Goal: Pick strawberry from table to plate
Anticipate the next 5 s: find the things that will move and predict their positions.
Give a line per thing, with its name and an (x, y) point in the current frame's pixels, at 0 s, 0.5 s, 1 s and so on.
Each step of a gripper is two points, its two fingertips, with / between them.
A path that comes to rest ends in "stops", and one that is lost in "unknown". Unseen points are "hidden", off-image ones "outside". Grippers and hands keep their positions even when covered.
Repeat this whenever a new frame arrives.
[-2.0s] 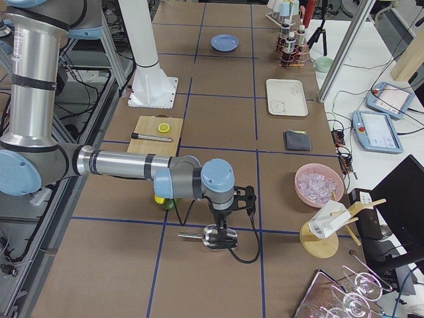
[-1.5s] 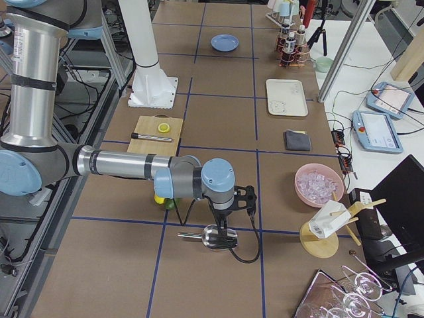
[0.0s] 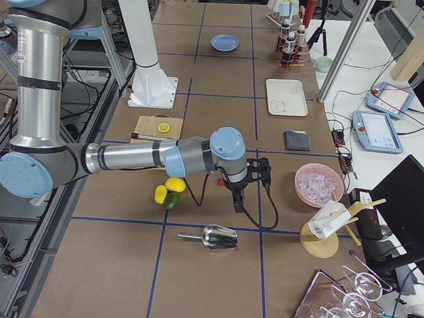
blue plate: (225, 42) (225, 42) (225, 42) (225, 43) (225, 44) (226, 60) (228, 78) (224, 90) (222, 93) stops
robot's left gripper: outside/(249, 0) (243, 16)/(239, 21) (233, 32)/(232, 34) (229, 37)/(228, 39) (228, 39)/(228, 39) (235, 39)/(235, 39) (239, 60)/(239, 60) (226, 82)/(226, 82) (225, 84)/(225, 84) (226, 81)/(226, 85) (244, 57)/(241, 63)

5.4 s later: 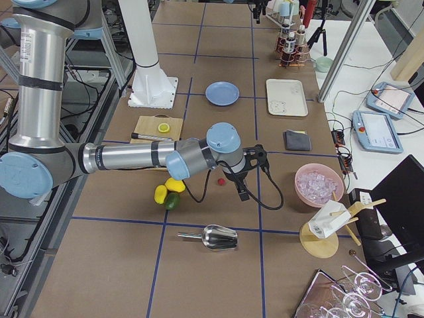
robot's left gripper: (263, 22)/(257, 29) outside/(254, 6) outside stops
robot's right gripper: (239, 175)/(246, 196) (239, 173)/(246, 194) (238, 169)/(244, 190) (234, 162)/(238, 181) (230, 168)/(233, 185) (226, 170)/(228, 187) (223, 173)/(226, 188) (223, 179)/(224, 185) (227, 157)/(228, 162) (231, 113)/(232, 118) (228, 92)/(228, 95)

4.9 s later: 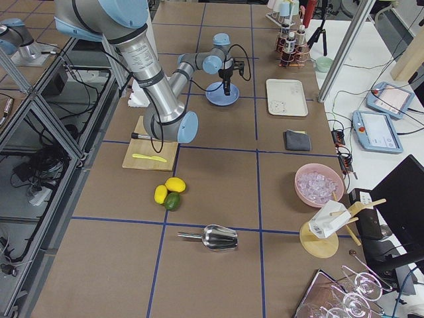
robot's right gripper: (229, 92)/(228, 96) (224, 91)/(224, 94) (222, 94)/(222, 97) (223, 93)/(223, 97) (238, 83)/(237, 93) (261, 110)/(266, 122) (253, 173)/(260, 191) (227, 207)/(230, 229) (222, 210)/(224, 233) stops

